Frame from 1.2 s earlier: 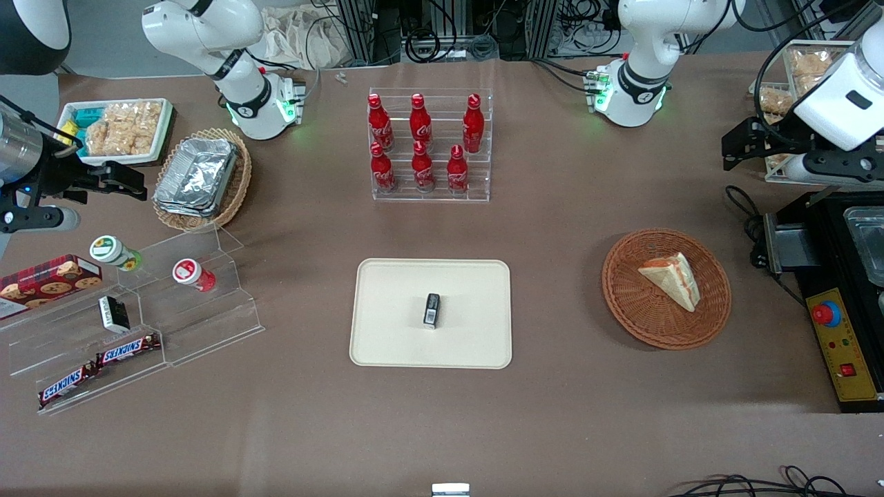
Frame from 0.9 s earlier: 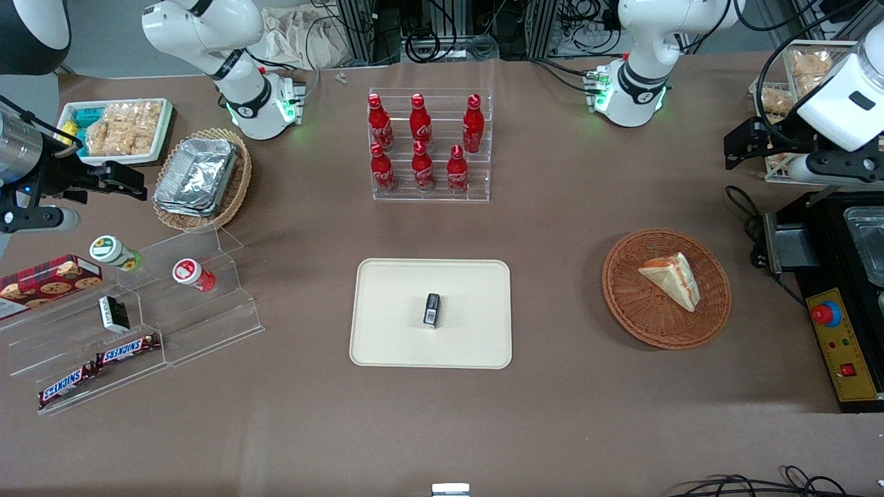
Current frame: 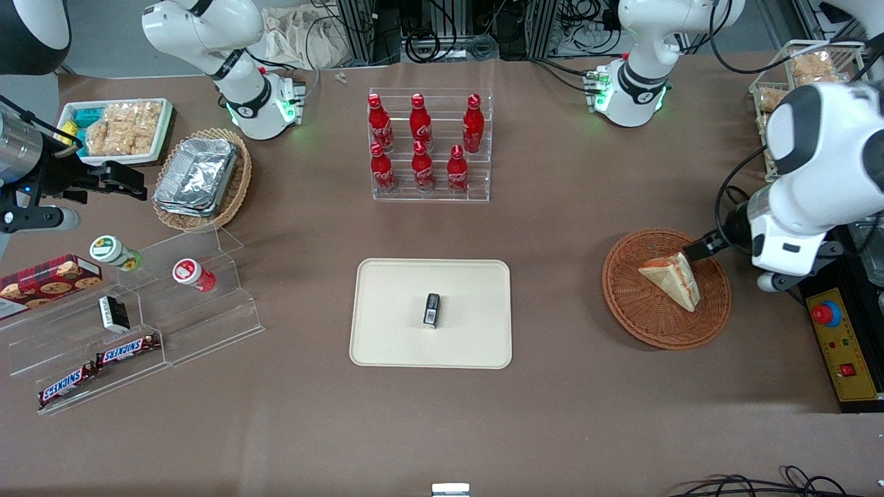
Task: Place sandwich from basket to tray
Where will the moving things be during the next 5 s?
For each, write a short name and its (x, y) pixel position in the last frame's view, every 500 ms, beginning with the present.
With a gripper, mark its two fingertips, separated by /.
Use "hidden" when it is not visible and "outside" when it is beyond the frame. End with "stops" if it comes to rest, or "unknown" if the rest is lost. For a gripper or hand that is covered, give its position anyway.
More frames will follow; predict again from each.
wrapped triangular sandwich: (673, 279) (673, 279) (673, 279) (673, 279) (689, 257) (614, 271) (529, 289) (489, 305) stops
right gripper: (684, 248)/(687, 260) (682, 262)/(677, 276) (678, 270)/(660, 287) (677, 273)/(664, 285) (690, 244)/(678, 256) (618, 263)/(604, 271) (536, 288)/(520, 291) (498, 309)/(480, 309) (498, 317)/(479, 317) (507, 316)/(476, 316) (548, 279)/(520, 283)

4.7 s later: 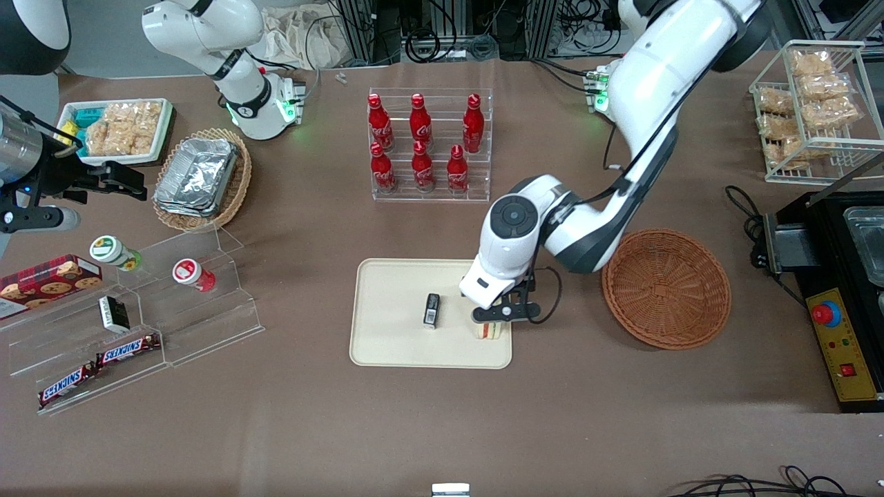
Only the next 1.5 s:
right gripper: (511, 315)/(474, 315) (569, 258)/(546, 265) (626, 202)/(619, 215) (671, 157)/(675, 177)

